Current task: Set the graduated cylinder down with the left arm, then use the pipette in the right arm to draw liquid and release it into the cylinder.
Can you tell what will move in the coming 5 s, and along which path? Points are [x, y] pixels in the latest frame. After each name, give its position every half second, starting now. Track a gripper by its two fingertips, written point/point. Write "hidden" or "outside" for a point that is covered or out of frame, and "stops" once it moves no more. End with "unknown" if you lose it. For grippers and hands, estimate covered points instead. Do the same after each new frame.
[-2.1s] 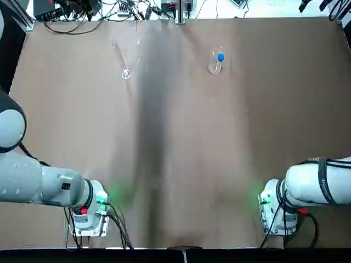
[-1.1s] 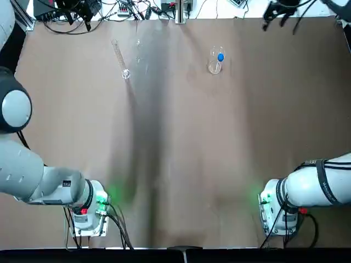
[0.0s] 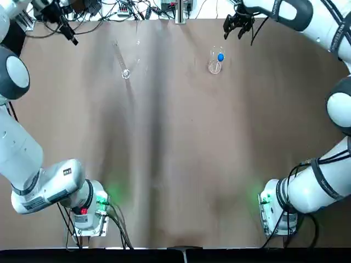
left gripper: [76, 44]/[74, 36] [87, 57]/[87, 45] [97, 64]/[98, 48] [111, 72]/[112, 56] [119, 73]/[120, 57] [123, 70]/[124, 55] [127, 71]/[127, 56] [127, 68]/[128, 59] [127, 67]/[128, 60] [128, 65]/[129, 59] [129, 63]/[129, 57]
right gripper: [225, 38]/[239, 38] [219, 47]/[231, 48] [214, 56]/[225, 57] [216, 59]/[226, 60] [216, 60]/[225, 61] [217, 60]/[223, 61] [218, 60]/[222, 60] [218, 59]/[222, 59] [218, 58]/[222, 59] [218, 56]/[223, 57] [218, 54]/[224, 55]

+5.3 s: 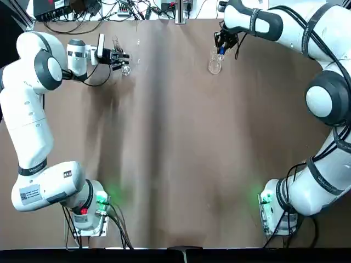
clear glass graduated cylinder: [121, 55] [121, 55] [121, 56] [120, 56] [121, 55] [124, 53] [127, 52] [135, 49] [152, 49] [167, 50] [172, 53]
glass pipette with blue bulb: [219, 58] [221, 53] [222, 50] [221, 50] [221, 49] [222, 47] [223, 45] [223, 43] [223, 40] [223, 37] [223, 34]
left gripper: [129, 62]/[129, 56] [128, 63]/[129, 56] [127, 64]/[128, 57] [126, 64]/[127, 58] [126, 63]/[127, 57] [129, 62]/[129, 56] [131, 61]/[132, 54] [139, 59]/[140, 52] [155, 59]/[156, 52] [170, 60]/[170, 54] [176, 62]/[176, 56]
right gripper: [218, 53]/[224, 54] [220, 47]/[226, 48] [221, 45]/[227, 45] [221, 44]/[226, 45] [220, 43]/[226, 44] [221, 41]/[228, 42] [222, 39]/[229, 40] [222, 36]/[229, 37] [223, 32]/[229, 34] [224, 28]/[230, 30] [225, 25]/[231, 28]

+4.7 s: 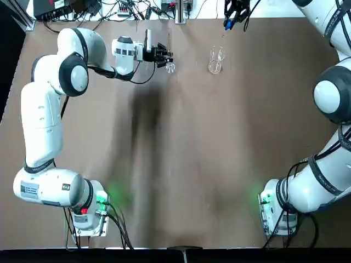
clear glass graduated cylinder: [169, 51] [175, 54] [176, 58] stops
glass pipette with blue bulb: [224, 35] [223, 33] [219, 31] [214, 29] [207, 30] [204, 31] [201, 29] [196, 25] [191, 22] [186, 20] [183, 23]
left gripper: [173, 60]/[173, 54] [178, 64]/[178, 58] [179, 67]/[179, 61] [178, 69]/[177, 56] [169, 68]/[167, 53] [152, 60]/[152, 46] [135, 46]/[134, 33] [122, 33]/[119, 22] [109, 23]/[105, 15] [100, 18]/[87, 13] [91, 16]/[73, 13]
right gripper: [224, 26]/[231, 28] [225, 24]/[231, 27] [222, 21]/[228, 24] [217, 17]/[224, 21] [210, 18]/[217, 22] [207, 19]/[214, 22] [204, 16]/[211, 20] [200, 12]/[206, 16] [194, 9]/[201, 13] [189, 8]/[196, 12] [187, 9]/[194, 13]

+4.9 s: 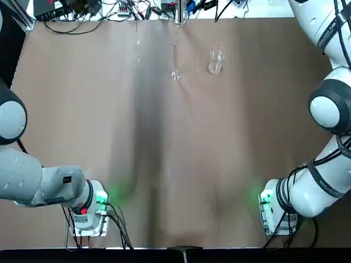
glass pipette with blue bulb: [183, 22] [183, 25] [182, 28] [181, 30] [180, 33] [180, 35] [181, 35] [181, 35] [179, 34] stops
left gripper: [91, 15]/[73, 12] [90, 20]/[68, 17] [92, 23]/[71, 21] [94, 27]/[74, 25] [92, 28]/[72, 28] [91, 24]/[71, 25] stops
right gripper: [187, 8]/[194, 13] [187, 11]/[194, 15] [185, 14]/[192, 18] [184, 17]/[191, 21] [183, 20]/[190, 24] [183, 22]/[189, 26] [184, 23]/[188, 26] [182, 23]/[186, 25] [180, 22]/[184, 24] [178, 22]/[181, 23] [177, 22]/[180, 23]

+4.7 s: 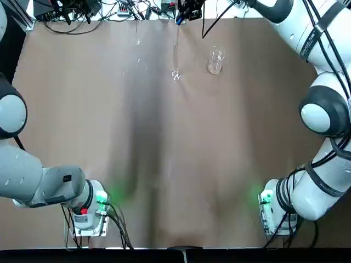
glass pipette with blue bulb: [178, 34] [177, 34] [177, 34] [177, 34] [176, 29] [176, 23] [176, 18] [206, 18] [225, 25] [227, 34] [224, 38]
left gripper: [89, 24]/[69, 25] [89, 24]/[69, 25] [89, 23]/[69, 24] [89, 23]/[69, 24] [89, 22]/[69, 22] [89, 21]/[68, 21] [89, 20]/[68, 19] [92, 21]/[72, 20] [96, 22]/[76, 20] [98, 21]/[78, 19] [99, 21]/[80, 17]
right gripper: [177, 22]/[181, 24] [176, 22]/[180, 23] [175, 22]/[179, 23] [175, 21]/[179, 23] [174, 17]/[178, 18] [174, 10]/[178, 12] [173, 4]/[177, 6] [204, 5]/[208, 7] [226, 13]/[230, 14] [228, 23]/[232, 24] [226, 27]/[230, 28]

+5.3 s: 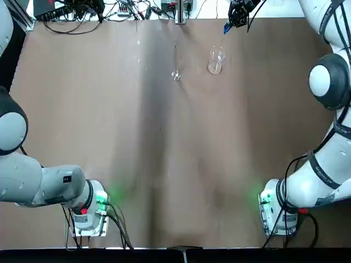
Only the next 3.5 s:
glass pipette with blue bulb: [223, 40] [219, 46] [218, 51] [219, 53] [223, 55] stops
right gripper: [224, 30]/[228, 31] [222, 36]/[225, 38] [219, 40]/[224, 42] [218, 39]/[225, 43] [218, 36]/[227, 43] [226, 31]/[237, 38] [241, 24]/[254, 27] [257, 17]/[272, 16]

